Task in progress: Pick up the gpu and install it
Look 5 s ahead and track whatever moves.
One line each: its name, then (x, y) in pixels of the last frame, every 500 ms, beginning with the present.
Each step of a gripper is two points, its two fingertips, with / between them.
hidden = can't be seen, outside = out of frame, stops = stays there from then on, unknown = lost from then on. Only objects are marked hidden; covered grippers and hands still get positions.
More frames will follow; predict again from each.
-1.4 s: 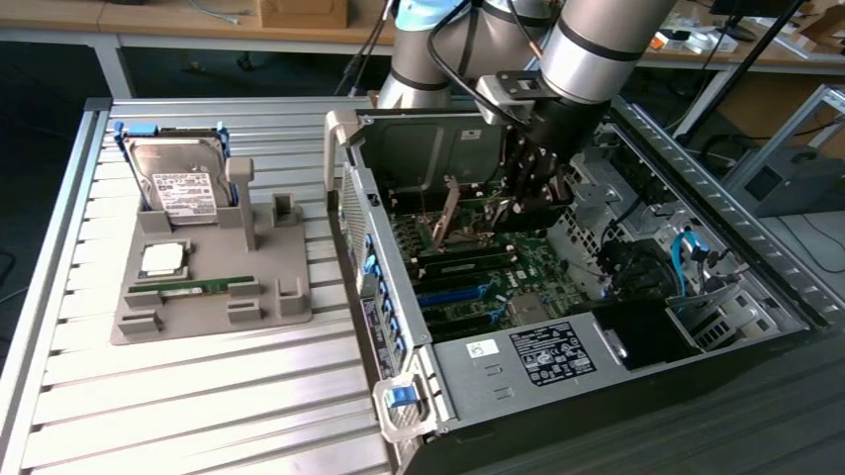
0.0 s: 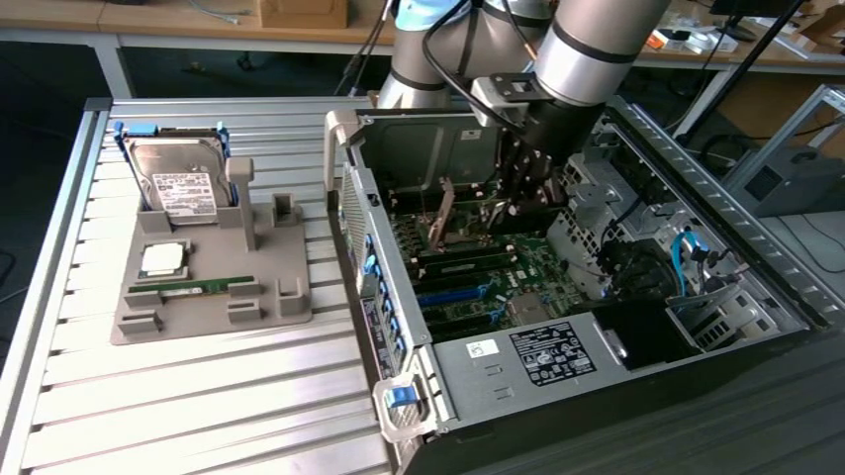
graphics card with metal bracket: (496, 215) (495, 215) (494, 216) (492, 216) (490, 219) (487, 221) (484, 223) (482, 225) (481, 227) stops
black robot gripper: (515, 212)/(511, 205) (514, 212)/(510, 205) (513, 213)/(509, 206) (511, 215)/(507, 207) (508, 217)/(504, 209) (505, 219)/(501, 211) (502, 221)/(498, 213) (499, 223)/(495, 216) (498, 226)/(494, 218) (499, 229)/(495, 221) (501, 233)/(497, 225)

